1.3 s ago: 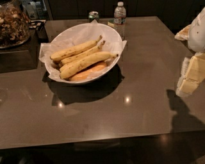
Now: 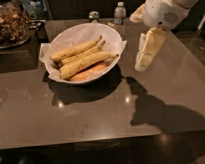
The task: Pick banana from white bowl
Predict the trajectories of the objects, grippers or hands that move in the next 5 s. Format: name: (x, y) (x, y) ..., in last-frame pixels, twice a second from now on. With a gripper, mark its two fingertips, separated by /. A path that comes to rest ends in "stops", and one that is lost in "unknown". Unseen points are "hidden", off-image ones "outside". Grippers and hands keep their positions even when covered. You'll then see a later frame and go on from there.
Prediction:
robot gripper: (139, 69)/(130, 19) (131, 67)/(122, 17) (119, 64)/(108, 18) (108, 60)/(96, 22) (101, 60)/(90, 27) (93, 63)/(84, 30) (89, 65)/(80, 34) (88, 71)/(81, 42) (87, 75)/(80, 50) (85, 76)/(79, 57) (83, 75)/(78, 60)

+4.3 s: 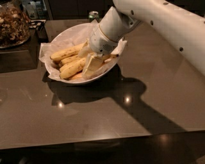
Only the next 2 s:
yellow banana: (87, 63) (86, 64) (89, 61) (93, 57) (97, 53)
robot gripper: (86, 77)/(79, 56) (84, 76)/(78, 59) (86, 71)/(81, 56) (90, 65)/(85, 51) (94, 59)/(90, 45)

